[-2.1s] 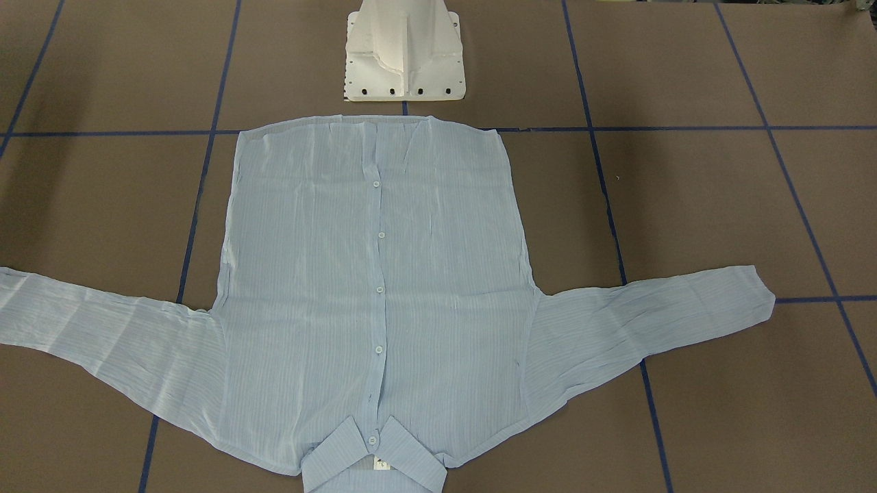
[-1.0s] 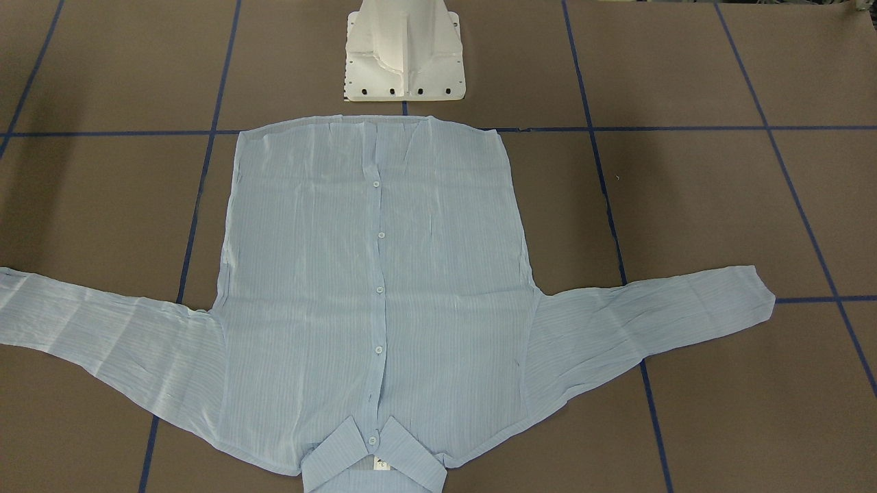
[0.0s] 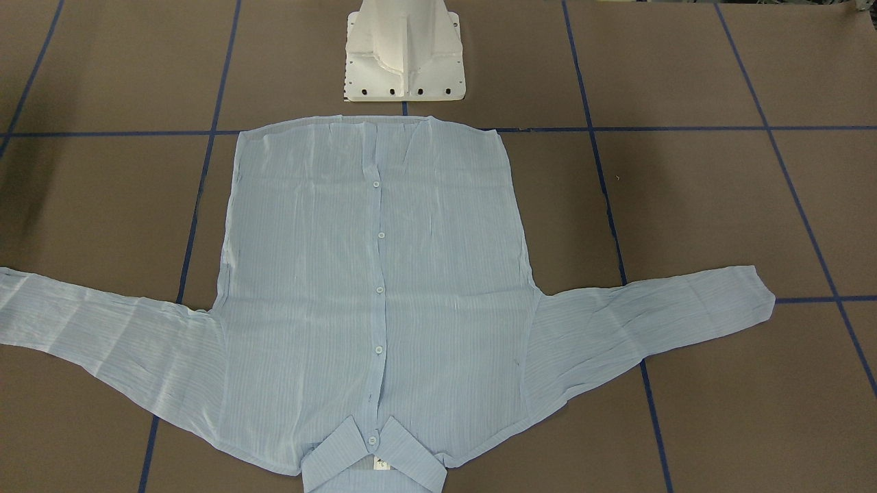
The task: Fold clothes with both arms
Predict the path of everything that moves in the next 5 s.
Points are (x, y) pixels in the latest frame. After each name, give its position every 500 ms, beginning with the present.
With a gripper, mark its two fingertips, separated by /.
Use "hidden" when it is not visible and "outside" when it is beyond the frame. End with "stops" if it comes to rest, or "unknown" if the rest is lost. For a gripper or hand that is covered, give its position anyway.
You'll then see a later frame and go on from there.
light blue button-up shirt: (375, 310) (375, 310) (375, 310) (375, 310) (375, 310) (375, 310) (375, 310) (383, 309) (396, 308) (407, 307) (407, 307)
robot's right gripper: outside outside outside outside outside outside outside (46, 277)/(45, 278) (239, 269)/(237, 270) (371, 276)/(370, 277) (430, 295)/(429, 296)

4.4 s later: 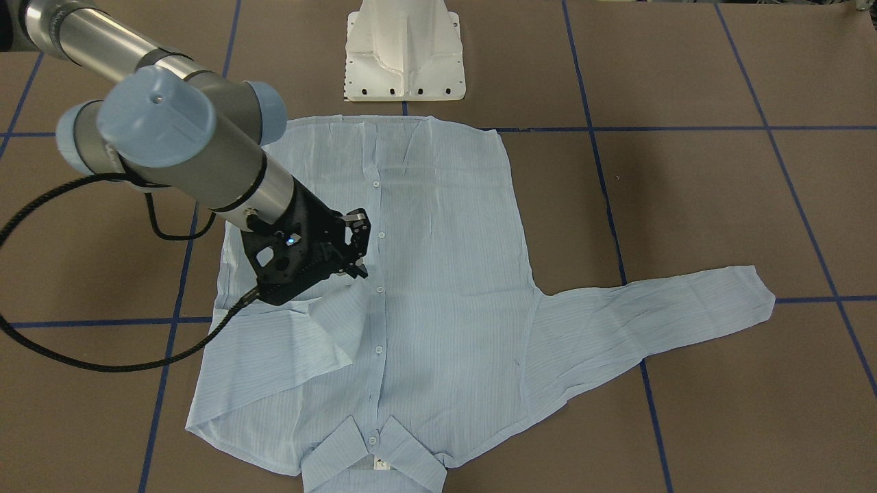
robot's left gripper: outside outside outside outside (850, 268)/(805, 268) (786, 268)/(747, 274) (782, 281)/(744, 287) (786, 292)/(750, 297) (782, 298)/(755, 301) (775, 300)/(759, 302) (767, 301)/(765, 301)
robot's right gripper: (363, 273)/(362, 274) (424, 294)/(423, 295) (484, 282)/(465, 292) (504, 268)/(456, 289) (430, 276)/(374, 291) (248, 262)/(184, 281) (117, 244)/(48, 263) (87, 241)/(18, 259) stops

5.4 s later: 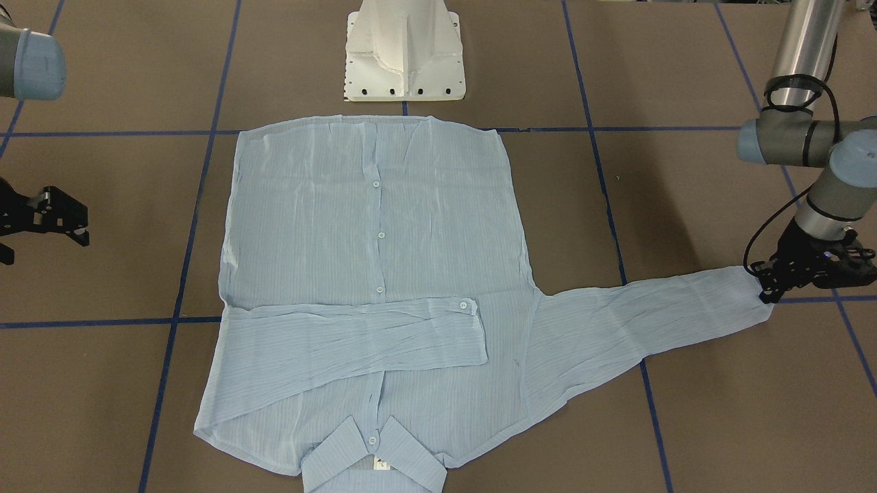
light blue button-up shirt: (407, 307) (407, 307) (407, 307) (407, 307) (407, 307) (407, 307) (400, 307) (394, 307) (385, 306) (375, 304) (373, 304)
robot's left gripper: (770, 301)/(763, 301) (779, 299)/(756, 301) (779, 299)/(757, 301) (778, 300)/(758, 302) (773, 304)/(760, 305) (766, 305)/(766, 305) (747, 296)/(747, 296) (672, 289)/(672, 289) (541, 279)/(540, 279) (443, 242)/(442, 242) (397, 252)/(397, 252)
robot's right gripper: (85, 241)/(16, 258) (86, 241)/(17, 258) (85, 241)/(16, 258) (85, 241)/(16, 258) (84, 241)/(15, 258) (83, 241)/(14, 258) (59, 233)/outside (19, 214)/outside (9, 204)/outside stops

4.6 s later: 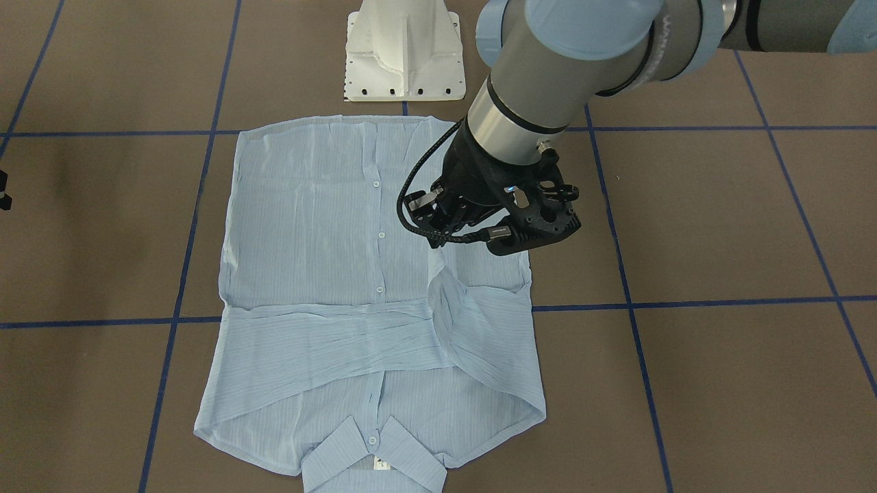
robot's left gripper: (434, 242)/(434, 242) (384, 257)/(383, 257) (330, 274)/(330, 274) (316, 289)/(316, 289) (301, 284)/(300, 284) (309, 284)/(276, 289) (358, 264)/(307, 271) (444, 213)/(395, 215) (529, 174)/(481, 174) (540, 171)/(493, 170) (539, 170)/(492, 169)
robot's right gripper: (7, 206)/outside (8, 207)/outside (8, 209)/outside (7, 212)/outside (7, 213)/outside (9, 213)/outside (27, 206)/outside (113, 200)/(60, 209) (217, 172)/(170, 179) (252, 149)/(208, 154) (257, 141)/(216, 146)

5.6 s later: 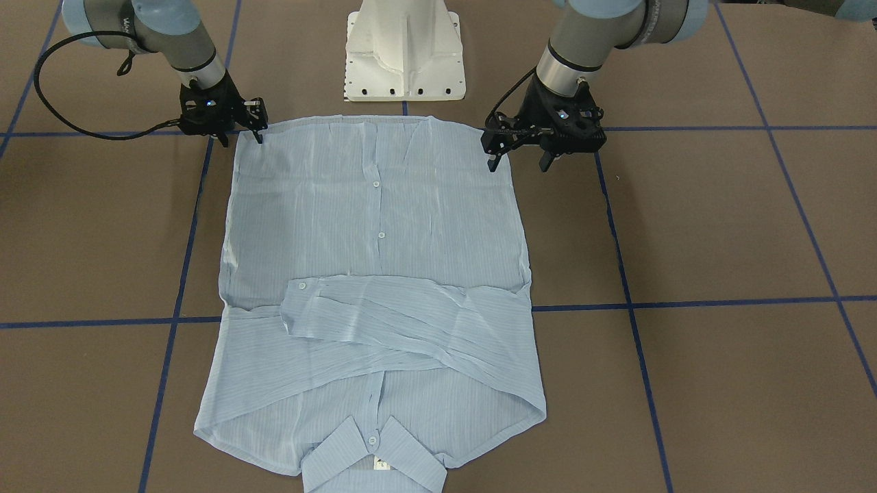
robot's left gripper: (539, 171)/(492, 170) (541, 171)/(493, 171) (541, 172)/(494, 172) (545, 173)/(498, 174) (547, 164)/(505, 165) (518, 134)/(483, 139) (510, 131)/(483, 136) (510, 137)/(485, 141) (505, 137)/(485, 141) (500, 138)/(487, 140) (495, 142)/(494, 142)
robot's right gripper: (262, 142)/(231, 145) (258, 141)/(239, 143) (251, 140)/(243, 141) (248, 140)/(248, 140) stops

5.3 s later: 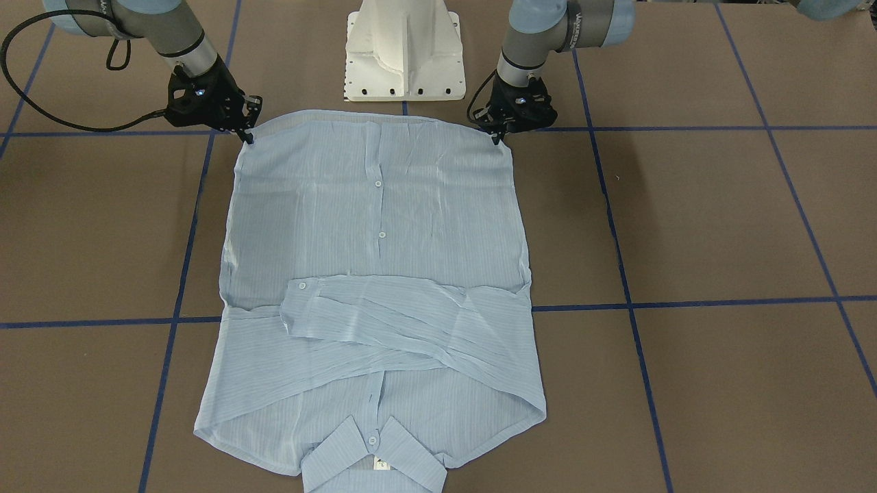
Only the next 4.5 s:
light blue button-up shirt: (373, 303) (372, 300) (371, 297) (371, 301) (370, 305) (370, 313) (370, 325) (370, 338) (369, 360) (370, 365)
robot's left gripper: (495, 143)/(495, 143) (497, 141)/(496, 141) (497, 140)/(497, 140) (496, 136)/(495, 136) (498, 137)/(497, 137) (500, 142)/(500, 142) (511, 166)/(510, 166) (515, 221)/(515, 221) (519, 271)/(518, 271) (530, 320)/(529, 320)
robot's right gripper: (251, 142)/(250, 142) (240, 141)/(240, 141) (226, 144)/(226, 144) (218, 146)/(217, 146) (212, 147)/(212, 147) (209, 154)/(209, 154) (197, 200)/(197, 200) (175, 266)/(175, 266) (172, 326)/(172, 326) (182, 359)/(182, 359)

